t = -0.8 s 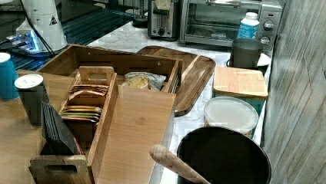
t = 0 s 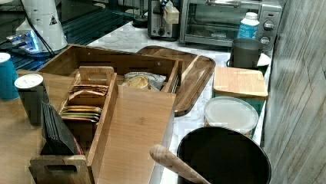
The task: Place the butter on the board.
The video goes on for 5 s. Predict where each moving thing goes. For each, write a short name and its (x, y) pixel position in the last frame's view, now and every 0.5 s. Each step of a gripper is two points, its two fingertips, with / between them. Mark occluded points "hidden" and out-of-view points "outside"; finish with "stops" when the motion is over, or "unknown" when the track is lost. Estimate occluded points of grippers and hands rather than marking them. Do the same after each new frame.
wrapped butter stick: (171, 14) (169, 22) (166, 30) (168, 38) (168, 44) (160, 47) (158, 48) stops
black robot gripper: (164, 8)/(174, 6) (161, 18)/(172, 16) (159, 28)/(171, 26) (161, 37)/(173, 35) (161, 43)/(173, 42) (154, 47)/(165, 48) (150, 48)/(166, 49) (148, 47)/(168, 48) stops

